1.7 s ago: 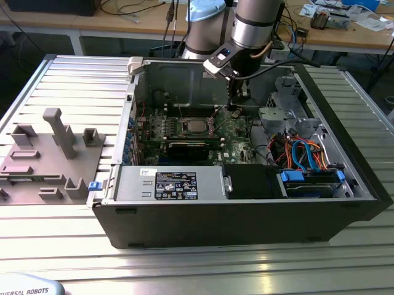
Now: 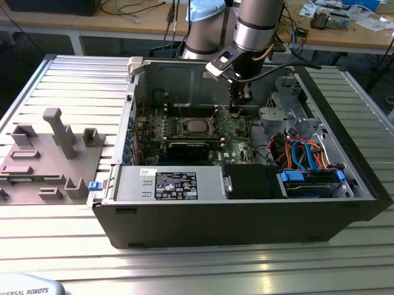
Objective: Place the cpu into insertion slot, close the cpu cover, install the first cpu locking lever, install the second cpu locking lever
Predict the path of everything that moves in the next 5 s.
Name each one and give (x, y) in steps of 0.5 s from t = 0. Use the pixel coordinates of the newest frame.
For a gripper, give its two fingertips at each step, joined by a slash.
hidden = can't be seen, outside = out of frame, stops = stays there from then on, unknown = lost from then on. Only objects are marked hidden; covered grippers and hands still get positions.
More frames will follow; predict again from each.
gripper: (233, 112)/(233, 112) (233, 113)/(233, 113) (233, 114)/(233, 114) (230, 114)/(230, 114) (227, 114)/(227, 114) (225, 114)/(225, 114) stops

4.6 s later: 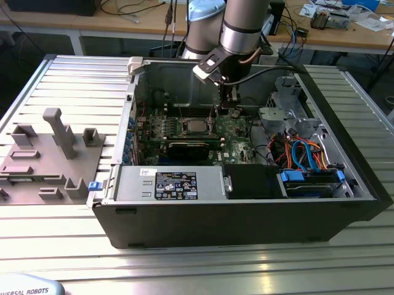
metal CPU socket cover: (212, 118) (212, 118) (211, 118) (211, 118) (211, 118) (210, 118) (209, 119) (206, 120) (203, 122) (199, 124) (197, 125)

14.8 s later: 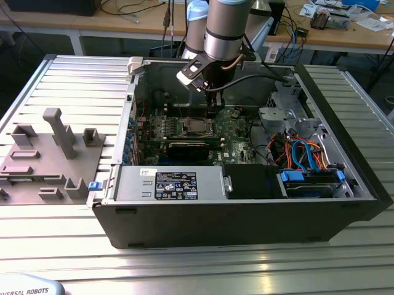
gripper: (210, 118)/(210, 118) (209, 118)/(209, 118) (209, 119)/(209, 119) (209, 119)/(209, 119) (208, 119)/(208, 119) (208, 119)/(208, 119) (207, 120)/(207, 120) (205, 121)/(205, 120) (204, 121)/(204, 121) stops

